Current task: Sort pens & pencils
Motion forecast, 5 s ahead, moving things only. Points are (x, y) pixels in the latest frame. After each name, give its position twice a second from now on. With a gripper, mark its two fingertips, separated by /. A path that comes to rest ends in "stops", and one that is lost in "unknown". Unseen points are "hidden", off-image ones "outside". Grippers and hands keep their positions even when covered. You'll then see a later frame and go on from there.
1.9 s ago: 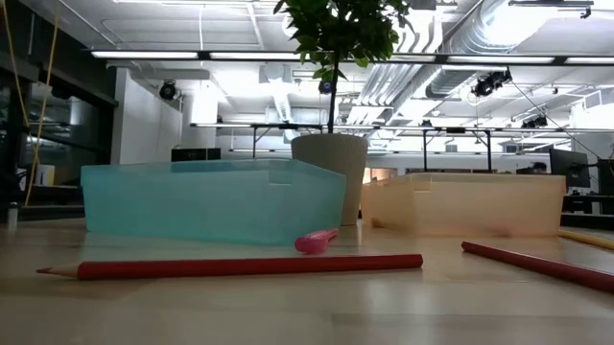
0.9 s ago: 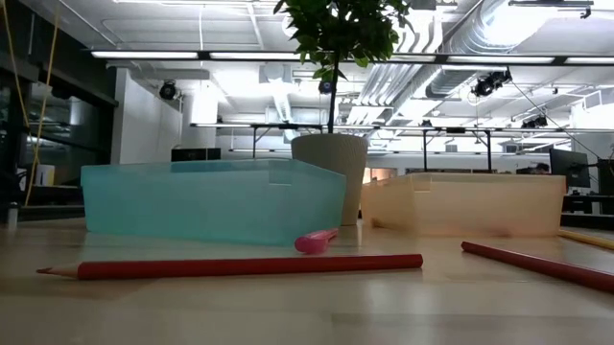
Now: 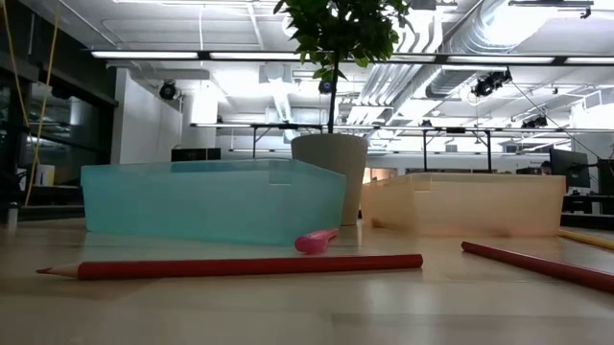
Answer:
black pen: hidden hidden hidden (421, 65) (435, 113) (443, 142) hidden hidden hidden hidden hidden
robot's left gripper: outside outside outside outside (276, 6)/outside (272, 12)/(271, 5) (270, 15)/(268, 8) (251, 33)/(247, 29) outside outside outside
robot's right gripper: outside outside outside (404, 46)/(406, 50) (413, 101)/(416, 103) (409, 118)/(413, 121) (411, 119)/(420, 126) (412, 112)/(419, 121) (430, 35)/(435, 48) outside outside

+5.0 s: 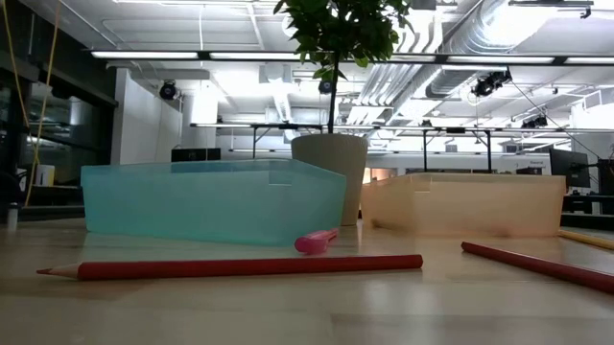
robot's right gripper: outside outside outside outside outside/(338, 1) outside/(333, 14) (276, 64)/(303, 87) (306, 100)/(335, 119) (301, 140)/(333, 158) (313, 179)/(345, 191) (292, 215)/(323, 225)

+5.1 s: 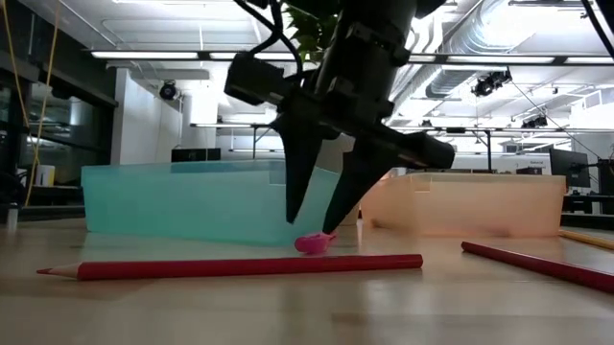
pink pen: (317, 241) (317, 241) (318, 241) (326, 241) (342, 242) (356, 244) (365, 242) (365, 241) (368, 242) (372, 242) (377, 242)
robot's right gripper: (293, 217)/(324, 227) (308, 223)/(338, 230) (310, 223)/(338, 230) (329, 228)/(356, 232) (319, 226)/(347, 231) (347, 232)/(374, 234) (331, 229)/(357, 233) (339, 231)/(365, 233) (347, 232)/(367, 234) (353, 233)/(364, 234) (358, 234)/(368, 235)

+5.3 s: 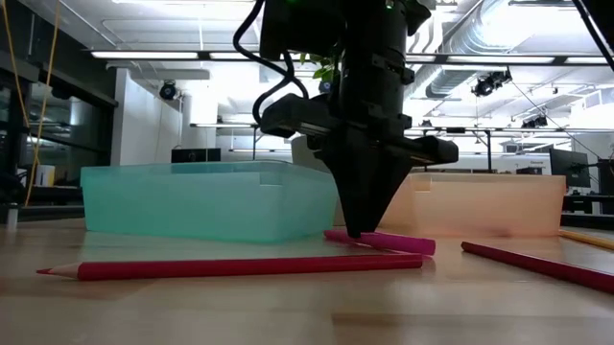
pink pen: (380, 242) (372, 203) (409, 166) (414, 146) (409, 130) hidden hidden hidden hidden hidden hidden
robot's right gripper: (358, 233)/(362, 234) (353, 203)/(357, 203) (391, 157)/(394, 157) (400, 139)/(402, 138) (398, 128)/(400, 128) (405, 137)/(405, 137) (417, 147)/(427, 142) (433, 90)/(445, 89) (452, 22)/(465, 38) outside outside

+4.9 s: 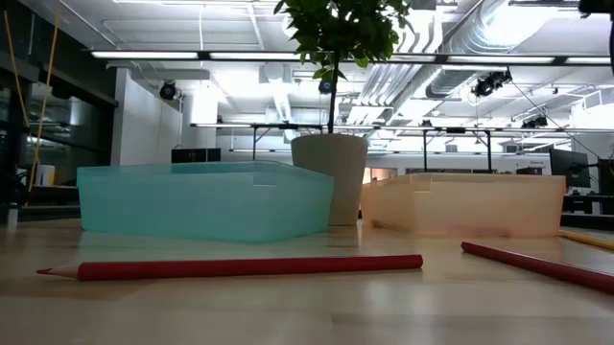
robot's right gripper: outside outside outside outside outside outside/(506, 20) (546, 56)/(584, 69) (497, 160)/(530, 164) (509, 224)/(543, 221) (507, 223)/(542, 221) (519, 223)/(553, 219)

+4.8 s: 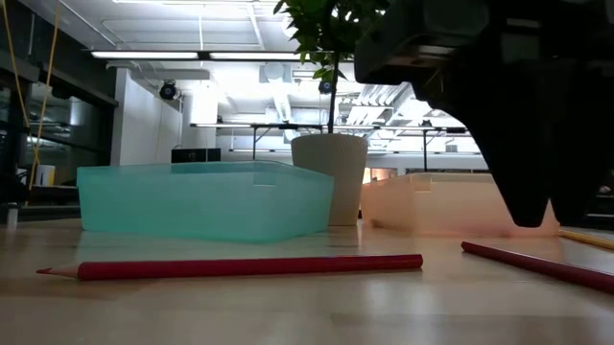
robot's right gripper: (523, 223)/(558, 220) (518, 212)/(552, 210) (478, 50)/(505, 59) outside outside outside outside/(423, 15) (455, 115)/(480, 132) (502, 140)/(540, 161) (535, 193)/(573, 200) (512, 202)/(551, 210)

